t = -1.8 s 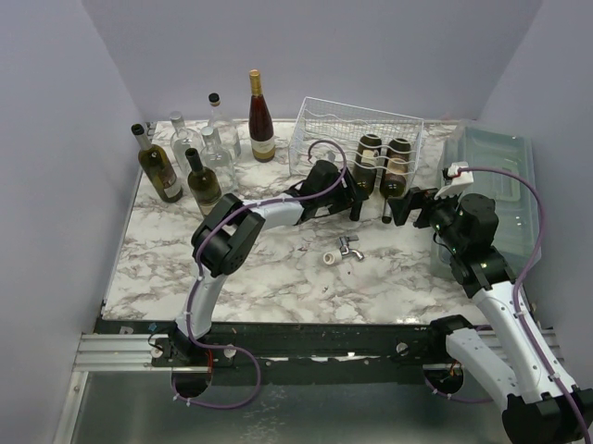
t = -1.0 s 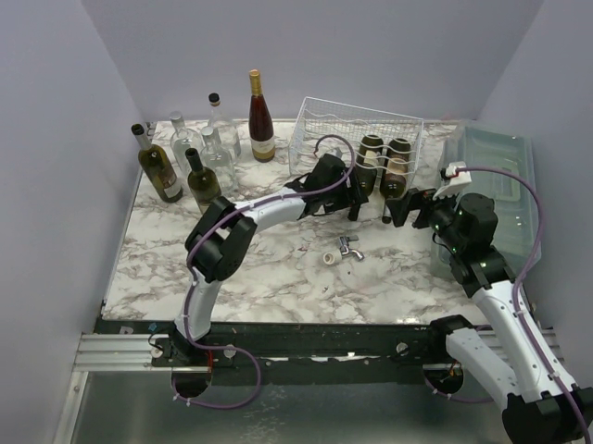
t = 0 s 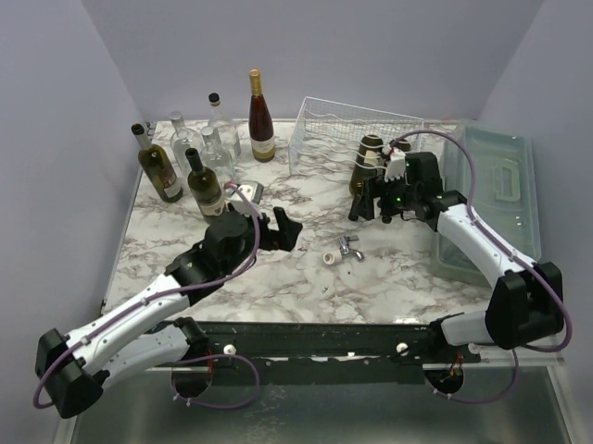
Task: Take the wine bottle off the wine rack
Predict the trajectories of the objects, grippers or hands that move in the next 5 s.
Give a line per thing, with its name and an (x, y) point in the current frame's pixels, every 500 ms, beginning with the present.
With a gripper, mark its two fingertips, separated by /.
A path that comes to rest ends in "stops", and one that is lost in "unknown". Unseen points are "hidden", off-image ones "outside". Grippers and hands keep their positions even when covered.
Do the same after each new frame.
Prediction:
green wine bottle with white label: (366, 170) (366, 170) (366, 170) (366, 171) (364, 172) (363, 174) (361, 181) (359, 190) (353, 193) (341, 194) (326, 195)
robot's left gripper: (271, 219)/(301, 224) (249, 241)/(276, 247) (246, 249)/(272, 253) (244, 252)/(269, 255) (243, 252)/(268, 255) (243, 254)/(268, 257) (242, 254)/(268, 257) (243, 253)/(268, 256) (244, 252)/(270, 256) (254, 244)/(281, 259) (262, 239)/(287, 263)
robot's right gripper: (354, 211)/(376, 205) (347, 200)/(373, 202) (349, 199)/(369, 206) (348, 201)/(363, 207) (350, 201)/(358, 205) (349, 204)/(357, 207) (349, 212)/(356, 215) (352, 218)/(360, 221) (352, 223)/(360, 226) (350, 231)/(358, 233) (348, 238)/(355, 236)

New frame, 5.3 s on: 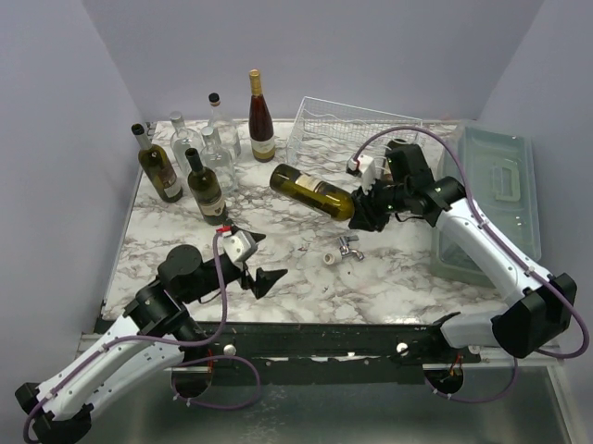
green wine bottle with white label: (318, 195) (311, 211) (304, 226) (298, 239) (297, 241) (295, 243) (290, 248) (285, 255) (283, 263) (290, 273) (293, 275)
robot's left gripper: (267, 238)/(288, 270) (282, 230)/(294, 269) (306, 230)/(313, 268) (310, 224)/(317, 259) (310, 225)/(314, 255) (309, 227)/(312, 254) (302, 235)/(307, 262) (293, 241)/(303, 267) (294, 249)/(306, 275) (295, 260)/(307, 286) (299, 260)/(311, 286)
robot's right gripper: (349, 225)/(354, 218) (346, 243)/(348, 234) (339, 252)/(341, 244) (337, 255)/(339, 247) (336, 257)/(338, 248) (336, 258)/(338, 250) (329, 265)/(332, 245) (327, 259)/(329, 235) (341, 262)/(332, 225) (331, 263)/(319, 227) (320, 260)/(310, 235)

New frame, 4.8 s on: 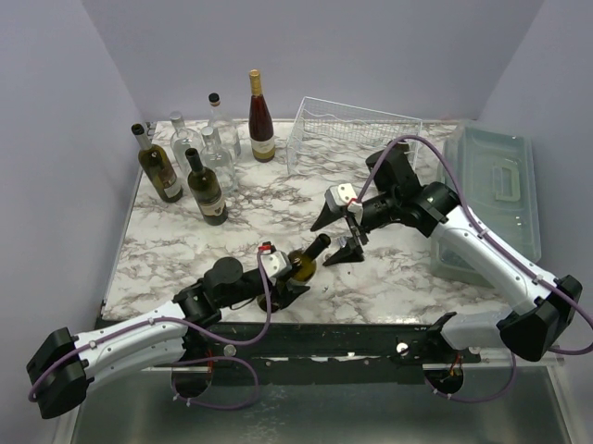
green wine bottle with white label: (292, 274) (296, 276) (297, 277) (308, 276) (318, 275) (319, 275) (318, 275) (301, 255) (281, 230) (265, 198) (266, 169)
robot's left gripper: (298, 261)/(310, 286) (301, 260)/(313, 285) (304, 260)/(316, 286) (301, 247)/(317, 279) (313, 230)/(330, 257) (325, 236)/(334, 249) (327, 238)/(333, 246) (322, 237)/(327, 245) (293, 212)/(300, 218) (265, 157)/(274, 161) (267, 127)/(275, 130)
robot's right gripper: (323, 264)/(311, 232) (317, 256)/(310, 239) (316, 253)/(311, 242) (316, 250)/(312, 239) (314, 246)/(312, 236) (313, 245)/(311, 235) (314, 246)/(311, 227) (322, 250)/(317, 220) (355, 220)/(357, 193) (357, 231)/(364, 207) (361, 231)/(368, 206)

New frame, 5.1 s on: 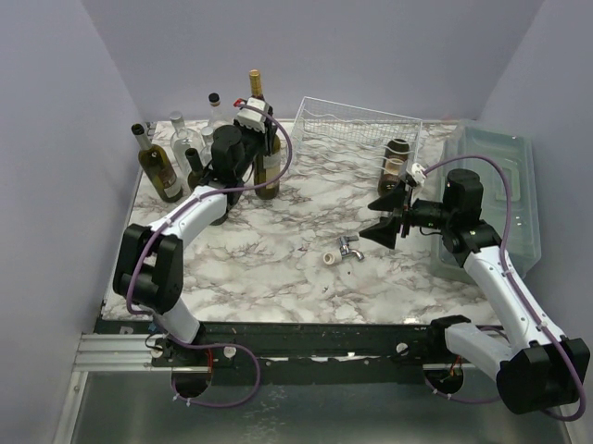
green wine bottle with white label: (267, 161) (262, 150) stops
robot's left gripper: (265, 121)/(273, 124) (257, 109)/(265, 111) (253, 112)/(261, 114) (252, 110)/(261, 112) (251, 104)/(261, 106) (241, 101)/(268, 106) (229, 92)/(262, 96) (228, 104)/(260, 108) (220, 156)/(252, 160) (225, 195)/(254, 204) (226, 196)/(255, 207)
robot's right gripper: (361, 232)/(368, 206) (361, 233)/(369, 207) (361, 234)/(368, 209) (361, 234)/(368, 209) (361, 233)/(369, 208) (361, 233)/(369, 208) (361, 233)/(369, 208) (361, 232)/(370, 207) (361, 232)/(371, 206) (361, 230)/(372, 210) (370, 214)/(390, 203)

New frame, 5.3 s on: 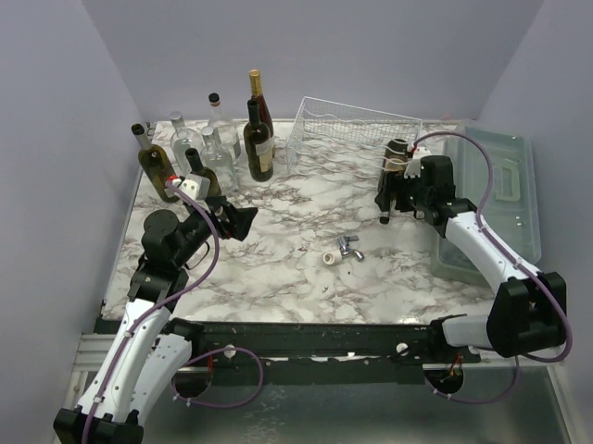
green wine bottle with brown label: (394, 174) (394, 174) (392, 174) (392, 174) (392, 174) (391, 178) (387, 182) (386, 192) (384, 200) (381, 207) (383, 215)
robot's right gripper: (376, 199)/(401, 197) (380, 197)/(401, 200) (379, 202)/(394, 206) (380, 205)/(391, 208) (380, 204)/(389, 206) (378, 208)/(386, 210) (376, 211)/(384, 214) (377, 223)/(385, 225) (376, 236)/(383, 238) (376, 239)/(383, 241) (377, 245)/(384, 248)

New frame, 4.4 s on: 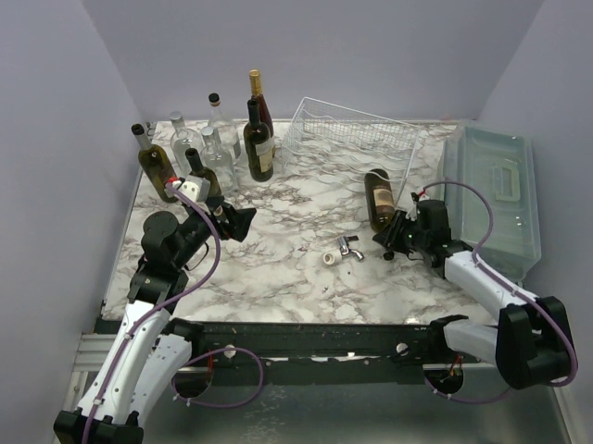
green wine bottle with brown label: (381, 206) (384, 214) (375, 221) (366, 211) (357, 201) (347, 196) (352, 207) (353, 220) (353, 236) (355, 253) (352, 270)
robot's left gripper: (225, 197)/(255, 208) (225, 197)/(255, 208) (225, 197)/(255, 208) (225, 197)/(255, 208) (238, 202)/(264, 219) (248, 207)/(271, 229) (251, 207)/(272, 231) (254, 208)/(274, 234) (259, 211)/(276, 237) (275, 221)/(286, 248) (320, 248)/(324, 269)
robot's right gripper: (375, 237)/(382, 240) (377, 245)/(384, 247) (376, 249)/(383, 252) (374, 245)/(381, 246) (371, 240)/(378, 239) (373, 226)/(378, 222) (385, 223)/(388, 215) (398, 227)/(399, 216) (402, 227)/(399, 216) (406, 234)/(400, 224) (396, 246)/(388, 237)

